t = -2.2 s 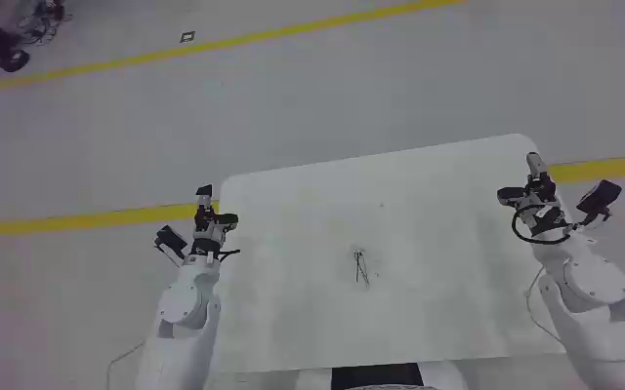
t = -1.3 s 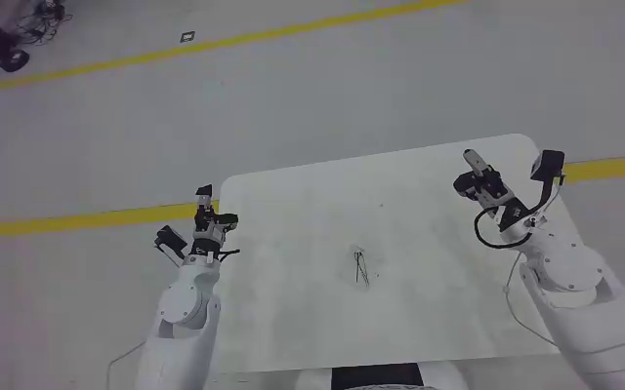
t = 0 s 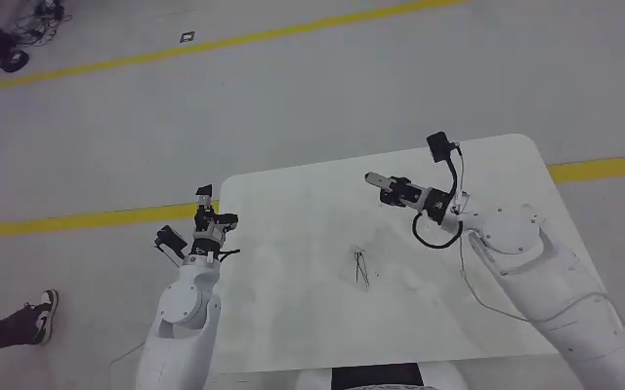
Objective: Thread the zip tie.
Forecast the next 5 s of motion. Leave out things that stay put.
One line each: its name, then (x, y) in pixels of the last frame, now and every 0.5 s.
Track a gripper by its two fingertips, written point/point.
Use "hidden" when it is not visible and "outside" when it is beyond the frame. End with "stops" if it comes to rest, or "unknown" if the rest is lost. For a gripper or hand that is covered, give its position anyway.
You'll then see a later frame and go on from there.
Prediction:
right gripper: (367, 176)/(382, 196) (331, 206)/(357, 214) (331, 225)/(360, 227) (331, 245)/(362, 241) (331, 267)/(377, 255) (332, 269)/(380, 259) (334, 271)/(381, 263) (332, 273)/(380, 264) (333, 274)/(377, 265) (340, 278)/(374, 268) (345, 279)/(370, 270)

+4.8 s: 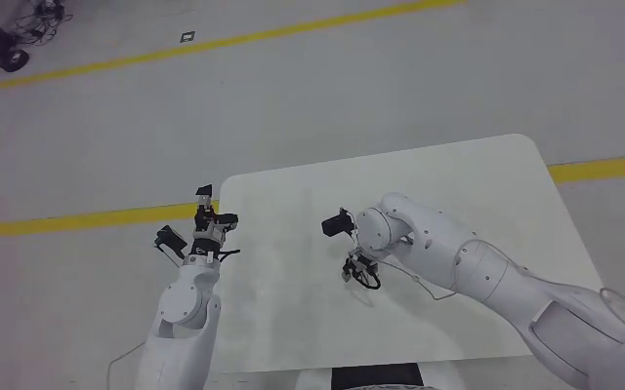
black zip tie: (358, 268) (357, 268) (355, 267) (354, 267) (353, 267) (351, 264) (352, 262) (344, 258) (320, 244) (317, 242) (302, 207)
left gripper: (205, 188)/(234, 220) (205, 188)/(234, 220) (205, 188)/(234, 220) (205, 188)/(234, 220) (205, 188)/(234, 220) (205, 188)/(234, 220) (205, 188)/(234, 220) (205, 188)/(234, 220) (205, 188)/(234, 220) (205, 188)/(234, 220) (218, 192)/(242, 221)
right gripper: (345, 280)/(372, 270) (346, 277)/(368, 270) (348, 274)/(363, 269) (349, 271)/(359, 269) (349, 269)/(357, 267) (347, 266)/(354, 265) (350, 261)/(355, 263) (345, 256)/(349, 262) (322, 242)/(325, 248) (319, 240)/(322, 246) (303, 208)/(304, 214)

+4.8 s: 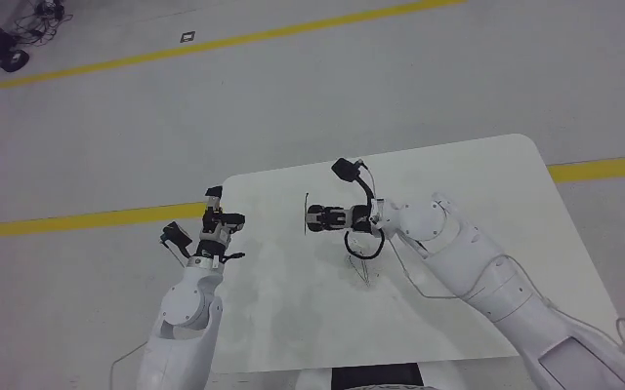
black zip tie: (306, 214) (296, 196) (296, 196) (282, 183) (271, 173) (271, 173) (273, 178) (275, 188) (274, 195) stops
left gripper: (216, 189)/(241, 219) (221, 197)/(242, 224) (221, 197)/(242, 224) (222, 196)/(245, 220) (223, 195)/(248, 216) (223, 195)/(248, 216) (229, 195)/(254, 216) (238, 194)/(263, 214) (243, 192)/(266, 213) (248, 195)/(267, 213) (255, 198)/(268, 212)
right gripper: (307, 215)/(308, 220) (297, 198)/(298, 204) (297, 198)/(298, 204) (282, 185)/(283, 191) (270, 175)/(271, 181) (270, 175)/(271, 181) (272, 181)/(273, 187) (274, 191)/(274, 196) (272, 198)/(273, 204) stops

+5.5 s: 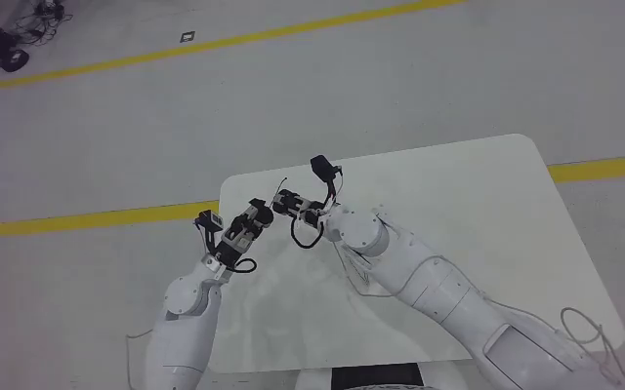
black zip tie: (274, 195) (274, 195) (273, 196) (273, 200) (271, 205) (262, 218) (262, 234) (266, 241) stops
left gripper: (260, 202)/(268, 212) (264, 205)/(268, 211) (264, 205)/(269, 211) (263, 207)/(268, 212) (260, 211)/(264, 216) (247, 224)/(251, 231) (246, 237)/(249, 245) (249, 243)/(253, 251) stops
right gripper: (274, 198)/(274, 204) (274, 198)/(274, 204) (273, 198)/(273, 204) (272, 193)/(280, 205) (272, 191)/(288, 211) (278, 196)/(295, 228) (286, 195)/(296, 230) (288, 198)/(294, 236) (289, 200)/(291, 239) (283, 212)/(284, 235) (281, 219)/(284, 235)

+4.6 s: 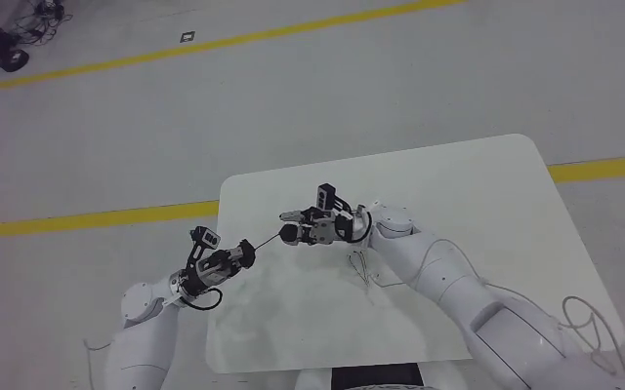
left gripper: (248, 245)/(252, 253) (248, 245)/(252, 253) (248, 245)/(252, 253) (248, 245)/(252, 253) (248, 245)/(252, 253) (247, 238)/(257, 251) (233, 232)/(260, 253) (233, 229)/(262, 253) (235, 230)/(263, 253) (237, 230)/(264, 253) (244, 231)/(265, 252)
right gripper: (280, 216)/(282, 234) (281, 219)/(284, 235) (285, 226)/(287, 236) (283, 231)/(286, 238) (283, 230)/(286, 237) (284, 225)/(288, 232) (274, 228)/(277, 234) (272, 228)/(274, 235) (272, 232)/(274, 239) stops

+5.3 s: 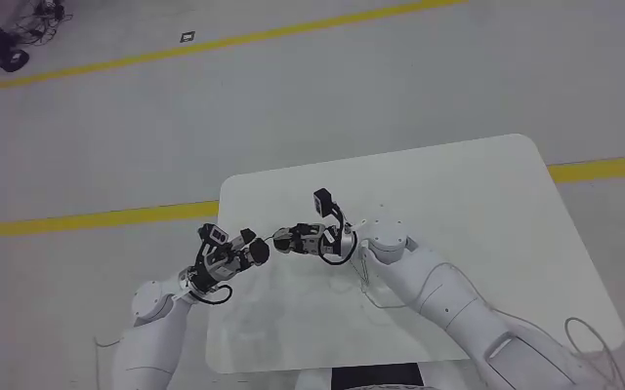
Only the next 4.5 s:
black zip tie: (257, 245) (257, 246) (257, 243) (256, 243) (254, 244) (253, 246) (252, 248) (247, 247) (236, 243) (226, 239)
left gripper: (250, 233)/(265, 250) (256, 237)/(264, 248) (258, 238)/(264, 247) (259, 237)/(264, 246) (259, 237)/(264, 246) (258, 238)/(263, 247) (258, 238)/(263, 247) (253, 237)/(259, 246) (243, 232)/(249, 241) (232, 226)/(238, 236)
right gripper: (273, 235)/(275, 242) (274, 236)/(276, 243) (274, 234)/(276, 240) (273, 234)/(275, 240) (272, 234)/(274, 242) (271, 235)/(274, 244) (269, 236)/(274, 247) (271, 233)/(278, 248) (278, 225)/(289, 246) (284, 217)/(299, 244)

